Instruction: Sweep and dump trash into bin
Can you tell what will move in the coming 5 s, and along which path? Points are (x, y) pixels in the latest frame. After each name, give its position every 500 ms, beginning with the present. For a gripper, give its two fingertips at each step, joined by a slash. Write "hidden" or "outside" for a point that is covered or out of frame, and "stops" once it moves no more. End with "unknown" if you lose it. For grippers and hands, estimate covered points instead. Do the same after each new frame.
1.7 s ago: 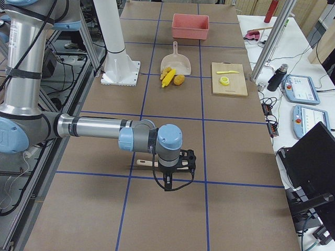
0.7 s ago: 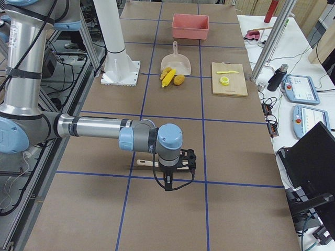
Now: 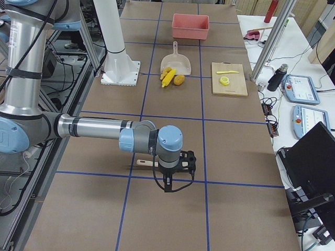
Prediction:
beige hand brush: (163, 165) (163, 165) (163, 165) (163, 165) (163, 165) (163, 165) (163, 165) (163, 165) (163, 162) (164, 153) (164, 144)
robot's left gripper: outside/(179, 3) outside/(179, 3) outside/(179, 4) (183, 4)/(181, 7) (191, 13)/(186, 16) (194, 20)/(187, 23) (194, 23)/(186, 25) (192, 28)/(182, 29) (190, 30)/(180, 30) (189, 32)/(178, 32) (189, 33)/(179, 34)
robot's right gripper: (167, 170)/(167, 189) (168, 166)/(170, 185) (172, 164)/(170, 183) (175, 165)/(173, 183) (173, 163)/(172, 181) (173, 155)/(173, 172) (171, 154)/(170, 170) (165, 156)/(163, 171) (153, 155)/(152, 170) (149, 158)/(147, 170) (145, 159)/(145, 163)

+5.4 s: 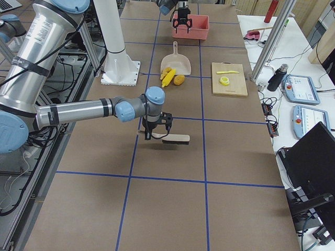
beige hand brush: (164, 138) (164, 118) (164, 99) (164, 83) (165, 84) (166, 82) (168, 75) (170, 69) (172, 64) (175, 61) (179, 68)
yellow corn cob: (169, 78) (169, 78) (169, 78) (169, 78) (169, 78) (169, 76) (169, 72) (169, 68) (170, 66) stops
brown potato: (179, 80) (179, 80) (179, 80) (179, 80) (179, 80) (180, 78) (182, 73) (184, 69) (184, 66) stops
tan ginger root: (165, 73) (165, 73) (165, 73) (165, 73) (165, 73) (166, 71) (166, 68) (167, 64) stops
robot's left gripper: (187, 37)/(177, 37) (184, 43)/(174, 43) (181, 50)/(171, 50) (179, 55)/(170, 55) (179, 58)/(169, 58) stops
robot's right gripper: (147, 137)/(147, 141) (153, 101)/(152, 104) (151, 83)/(151, 86) (150, 82)/(150, 85) (151, 84)/(150, 87) (153, 79)/(153, 81) (155, 72)/(154, 74) (156, 66)/(156, 69) (156, 63)/(156, 65) (160, 59)/(160, 62) (166, 69)/(165, 72)

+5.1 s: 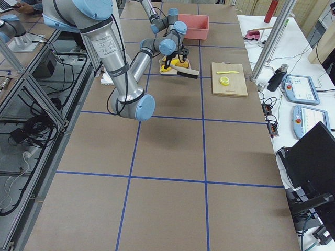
beige hand brush: (180, 70) (179, 93) (178, 116) (174, 138) (169, 151) (166, 157) (166, 158) stops
beige dustpan: (175, 62) (176, 61) (176, 61) (176, 60) (176, 58) (178, 53) (186, 40) (192, 28) (192, 19) (192, 12) (191, 9)
yellow corn cob: (170, 65) (170, 65) (170, 65) (170, 64) (171, 62) (173, 57) (180, 44) (185, 32) (186, 23) (186, 16) (185, 13)
brown potato: (183, 64) (183, 63) (183, 63) (183, 63) (183, 61) (185, 55) (192, 41) (197, 28) (197, 20) (196, 13) (195, 10)
tan ginger root: (165, 62) (166, 62) (166, 61) (166, 61) (166, 59) (168, 53) (175, 41) (181, 29) (181, 20) (181, 13) (181, 11)
robot's left gripper: (179, 58)/(169, 59) (178, 59)/(171, 60) (176, 60)/(172, 60) (176, 60)/(172, 60) (176, 59)/(173, 59) (180, 49)/(176, 50) (187, 37)/(183, 38) (190, 27)/(186, 28) (190, 16)/(187, 17) (189, 10)/(186, 11) (190, 7)/(187, 8)
robot's right gripper: (167, 73)/(167, 76) (168, 96)/(167, 99) (164, 117)/(164, 120) (157, 136)/(157, 140) (151, 152)/(151, 157) (150, 155)/(149, 159) (150, 156)/(149, 160) (151, 153)/(150, 162) (158, 147)/(156, 162) (163, 149)/(161, 166) (168, 157)/(167, 175)

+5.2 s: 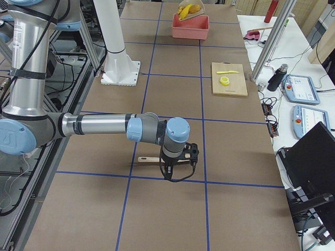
beige dustpan: (191, 7) (194, 6) (198, 5) (200, 6) (201, 6) (199, 15) (195, 27) (191, 39) (186, 48) (182, 56) (178, 59)
yellow corn cob: (185, 11) (189, 11) (187, 22) (188, 28) stops
brown potato: (194, 9) (189, 18) (186, 30) stops
tan ginger root: (181, 9) (184, 10) (186, 17) hidden hidden hidden hidden hidden hidden hidden hidden
robot's left gripper: (191, 6)/(188, 7) (196, 3)/(193, 4) (201, 1)/(198, 2) (203, 0)/(201, 1) (204, 0)/(201, 2) (202, 5)/(199, 7) (200, 17)/(196, 18) (193, 36)/(190, 36) (186, 50)/(182, 50) (180, 57)/(177, 57) (177, 60)/(173, 60)
robot's right gripper: (168, 160)/(167, 178) (171, 162)/(168, 180) (177, 169)/(172, 186) stops

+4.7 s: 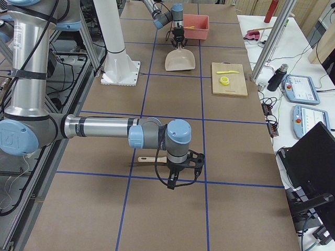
beige dustpan: (180, 58) (178, 59) (175, 60) stops
robot's left gripper: (179, 58)/(175, 58) (177, 60)/(173, 60) (177, 60)/(173, 60) (177, 58)/(173, 58) (177, 58)/(172, 58) (186, 51)/(175, 52) (201, 31)/(191, 35) (203, 17)/(195, 22) (198, 7)/(194, 11) outside/(191, 2) outside/(187, 2)

